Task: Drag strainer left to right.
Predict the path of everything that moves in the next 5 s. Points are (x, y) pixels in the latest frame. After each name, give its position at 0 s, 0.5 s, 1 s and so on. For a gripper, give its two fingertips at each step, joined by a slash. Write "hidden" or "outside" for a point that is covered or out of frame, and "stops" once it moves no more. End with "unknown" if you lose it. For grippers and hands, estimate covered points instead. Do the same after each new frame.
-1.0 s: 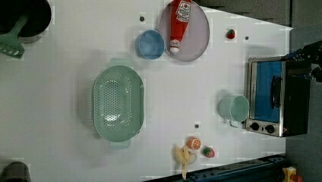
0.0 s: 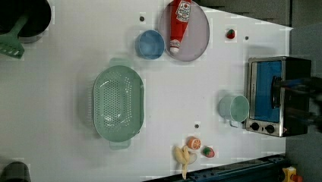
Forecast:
green oval strainer: (118, 104) (118, 104) (118, 104) (119, 104) (126, 104) (135, 102) (145, 100) (155, 97) (171, 96) (187, 94) (197, 93)
black robot gripper: (276, 84)/(287, 112) (186, 99)/(200, 125) (149, 97)/(159, 123) (133, 90)/(138, 116) (131, 91)/(135, 116) (138, 90)/(141, 114) (148, 89)/(151, 112) (159, 87)/(161, 110) (175, 85)/(177, 107) (192, 84)/(193, 104) (201, 83)/(203, 102)

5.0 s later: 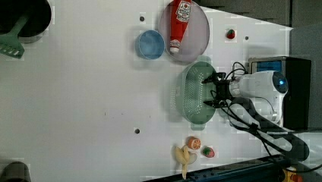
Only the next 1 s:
black robot gripper: (202, 82)/(203, 102) (203, 81)/(209, 101) (233, 64)/(246, 84)

